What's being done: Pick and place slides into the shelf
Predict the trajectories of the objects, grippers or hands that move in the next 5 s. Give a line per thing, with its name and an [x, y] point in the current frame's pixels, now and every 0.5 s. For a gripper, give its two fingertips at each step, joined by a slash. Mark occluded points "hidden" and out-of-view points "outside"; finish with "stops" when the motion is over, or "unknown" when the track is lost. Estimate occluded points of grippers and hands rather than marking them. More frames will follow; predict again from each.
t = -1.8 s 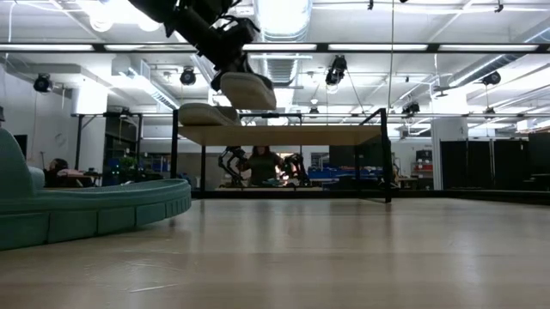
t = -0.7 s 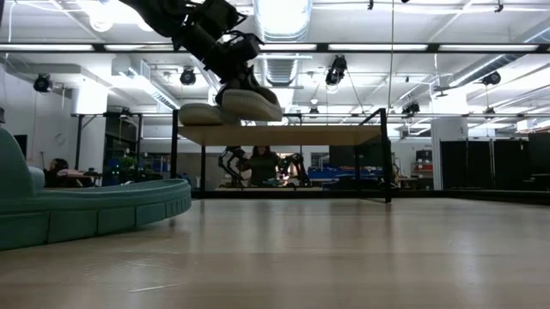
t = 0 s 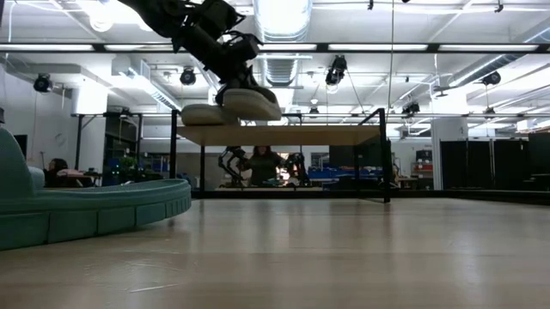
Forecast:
robot's left gripper: [261, 98]/[261, 98] [260, 98]/[260, 98] [260, 98]/[260, 98] [260, 97]/[260, 99] [263, 93]/[262, 95] [263, 91]/[263, 94] [262, 90]/[262, 96] [261, 93]/[260, 101] [257, 99]/[256, 106] [255, 104]/[252, 111] [251, 83]/[249, 90]

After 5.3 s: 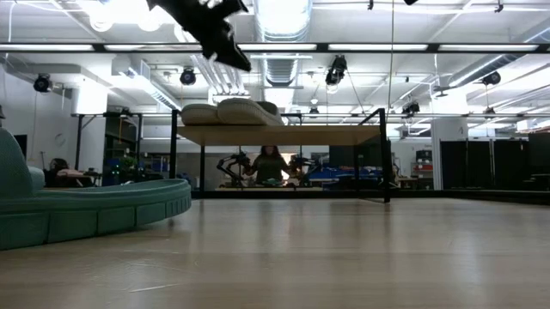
robot's left gripper: [248, 65]/[248, 68] [230, 20]/[230, 20] outside outside outside outside outside outside stops
robot's right gripper: outside outside [328, 17]/[332, 20] [320, 47]/[320, 47] [303, 84]/[303, 84] [286, 110]/[286, 110] [289, 114]/[289, 114] [290, 115]/[290, 115] [290, 116]/[290, 116] [291, 113]/[291, 113] [296, 118]/[296, 118]

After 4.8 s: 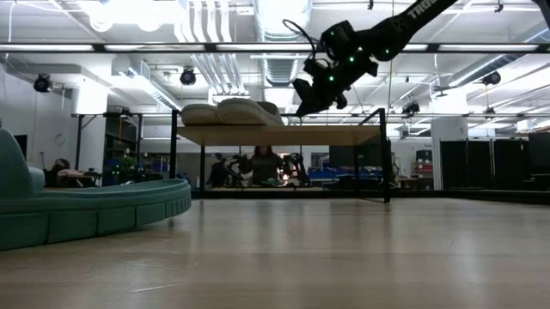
robot's right gripper: [297, 113]/[297, 113] [297, 126]/[297, 126] [291, 126]/[291, 126] [287, 123]/[287, 123] [281, 126]/[281, 126] [281, 122]/[281, 122] [280, 111]/[281, 111] [270, 94]/[270, 94] [264, 27]/[264, 27] outside outside

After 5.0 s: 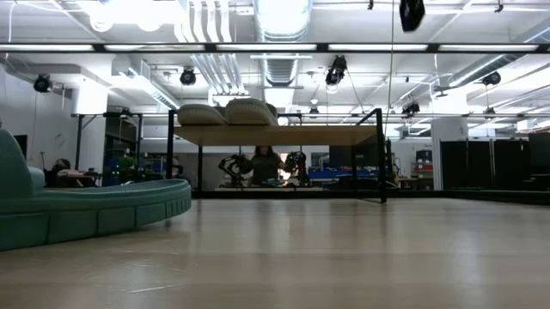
robot's left gripper: outside outside outside outside outside outside outside [186, 20]/outside [159, 44]/[166, 21] [120, 45]/[136, 28] [110, 44]/[133, 29]
robot's right gripper: outside [384, 10]/[384, 10] [394, 24]/[394, 24] [395, 24]/[395, 24] [394, 26]/[394, 26] [394, 27]/[394, 27] [393, 29]/[393, 29] stops

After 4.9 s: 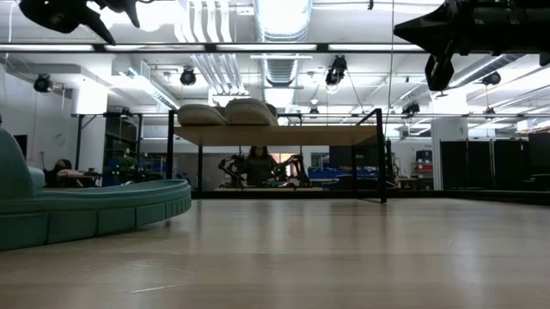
robot's left gripper: [113, 42]/[135, 27] [83, 46]/[108, 31] outside/[14, 49] outside/[12, 70] outside outside outside outside outside outside outside

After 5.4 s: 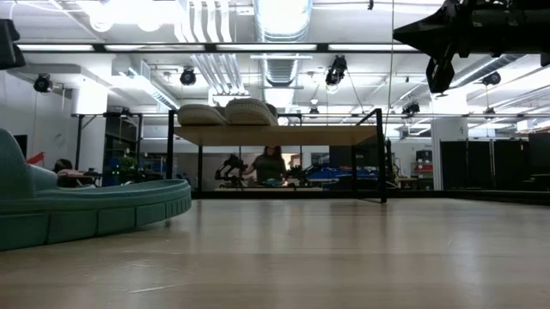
green slide sandal: [23, 179] [25, 148] [53, 78] [123, 29] [196, 10] [228, 7] [235, 4] [242, 1] stops
robot's left gripper: outside outside [45, 60]/[45, 60] [138, 0]/[138, 0] outside outside outside stops
robot's right gripper: [393, 35]/[393, 35] [393, 35]/[393, 35] [392, 36]/[392, 36] [393, 33]/[392, 37] outside/[392, 4] outside outside outside outside outside/[323, 24] outside/[308, 25]

